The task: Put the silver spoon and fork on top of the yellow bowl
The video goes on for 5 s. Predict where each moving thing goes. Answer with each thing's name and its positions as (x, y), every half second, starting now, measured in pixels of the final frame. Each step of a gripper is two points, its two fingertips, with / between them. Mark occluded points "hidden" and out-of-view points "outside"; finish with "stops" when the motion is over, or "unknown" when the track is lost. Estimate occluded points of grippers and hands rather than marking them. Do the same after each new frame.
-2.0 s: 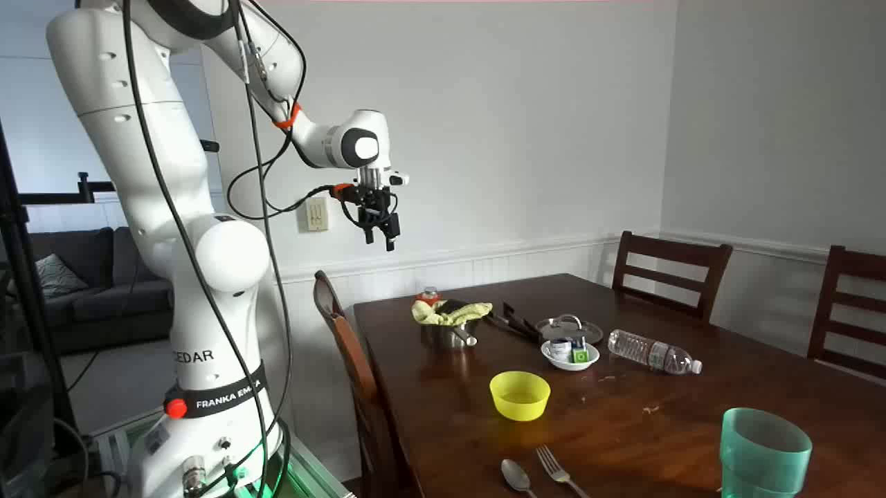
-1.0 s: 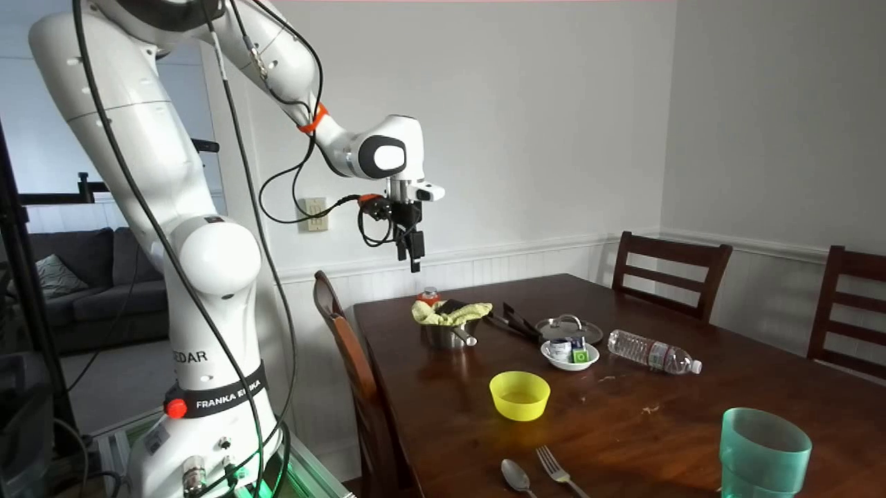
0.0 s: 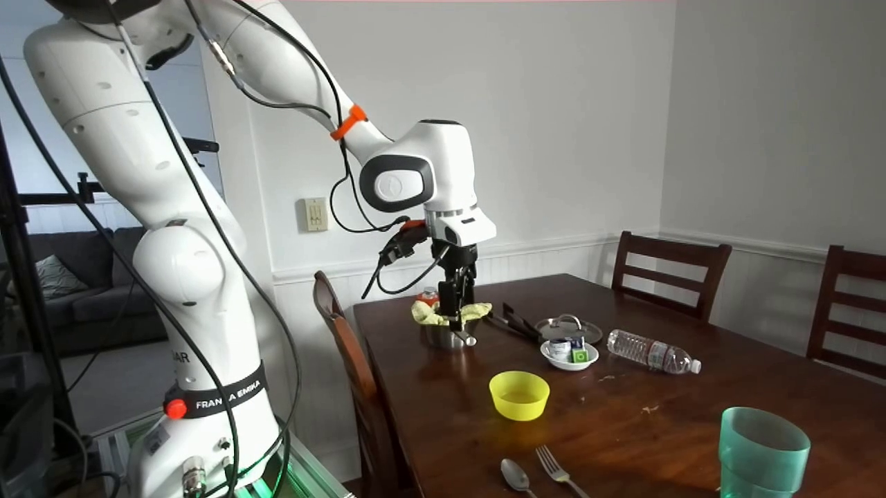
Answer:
gripper: (458, 329)/(470, 304) (457, 328)/(468, 304) (450, 388)/(478, 361) (453, 440)/(497, 412) (458, 448)/(503, 422) (477, 471)/(522, 445) (495, 495)/(539, 469) outside/(545, 479) outside outside (527, 484)/(530, 482)

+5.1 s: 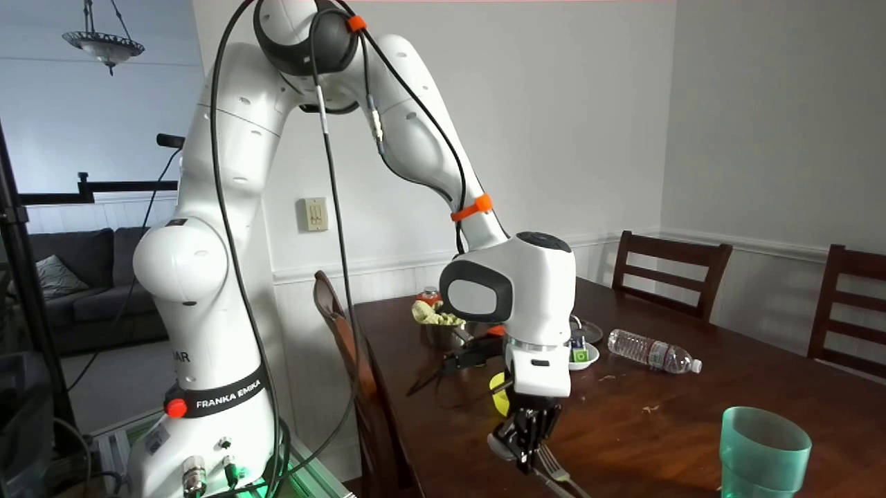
silver spoon: (532, 469) (526, 415) (521, 388) (517, 384) (514, 389) stops
gripper: (525, 471)/(528, 468) (522, 418)/(525, 415) (516, 387)/(518, 385) (513, 386)/(515, 384) (509, 390)/(512, 389) (508, 388)/(511, 387) (510, 388)/(512, 386) (500, 396)/(517, 387) (494, 393)/(524, 378) (499, 387)/(528, 371) (510, 397)/(544, 379)

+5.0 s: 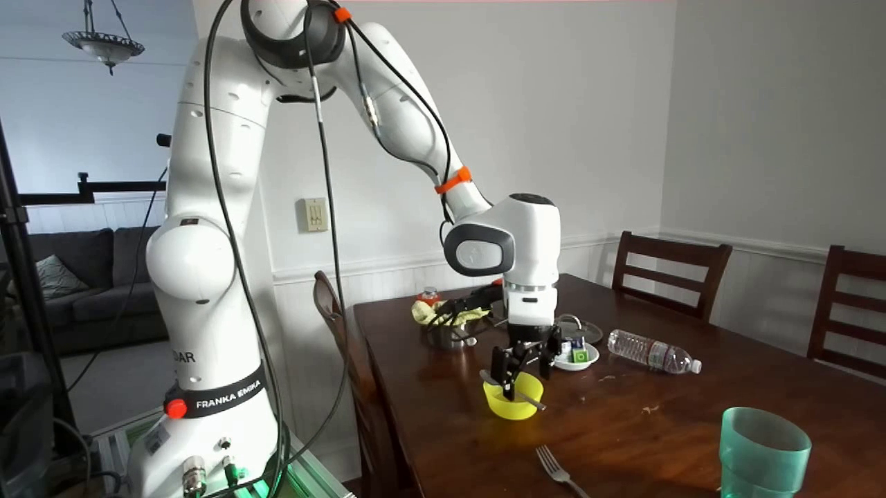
silver fork: (570, 481) (570, 481) (570, 481) (570, 481) (570, 481) (574, 483) (578, 484) (590, 465) (596, 427) (582, 395) (569, 388)
gripper: (510, 397)/(544, 379) (522, 430)/(562, 408) (533, 452)/(573, 430) (540, 464)/(579, 442) (554, 483)/(591, 461) (565, 494)/(591, 478) (578, 492)/(584, 488) (585, 476)/(588, 474) (591, 425)/(594, 422) (567, 390)/(569, 388) (562, 389)/(564, 387)

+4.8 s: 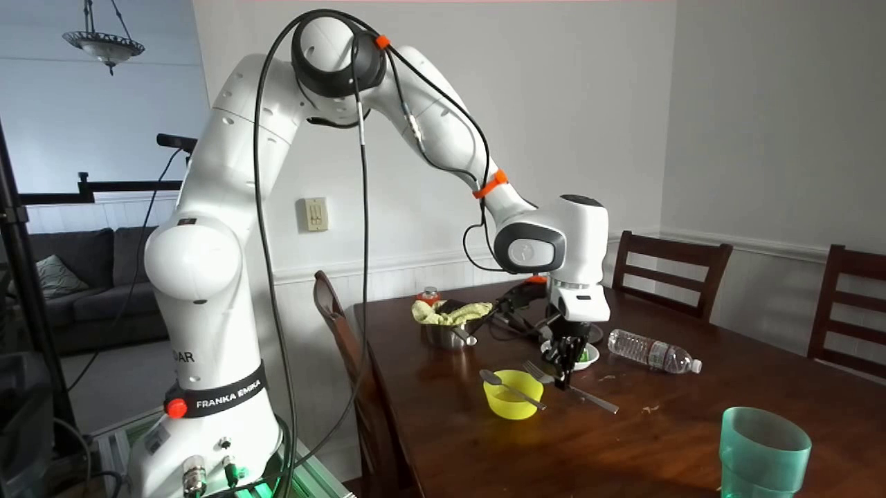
silver fork: (569, 387) (570, 388) (561, 384) (549, 380) (539, 378) (528, 376) (527, 373) (525, 375) (521, 376) stops
gripper: (561, 388)/(563, 386) (562, 389)/(564, 387) (555, 385)/(557, 383) (541, 376)/(544, 375) (525, 377)/(528, 375) (517, 375)/(519, 373) (519, 373)/(522, 372) (516, 375)/(519, 373) stops

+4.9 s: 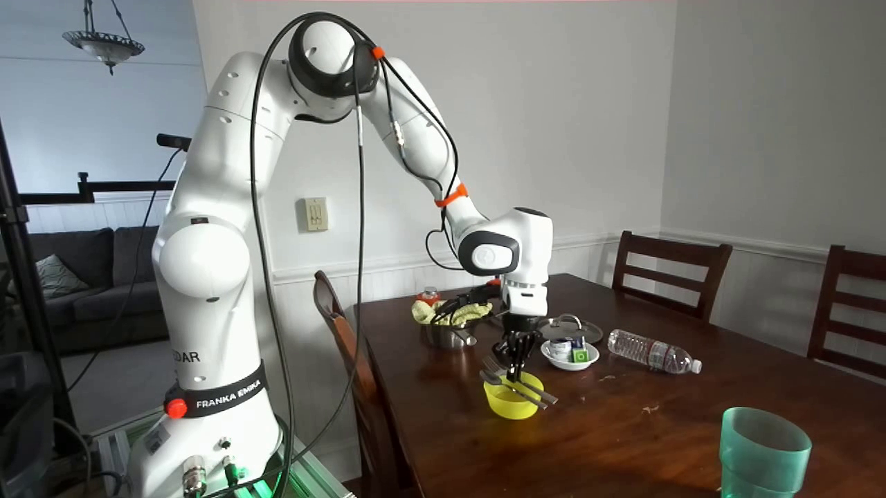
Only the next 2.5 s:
gripper: (513, 380)/(515, 378) (509, 382)/(520, 376) (504, 381)/(528, 367) (510, 364)/(525, 346) (517, 331)/(515, 316) (512, 316)/(498, 301)

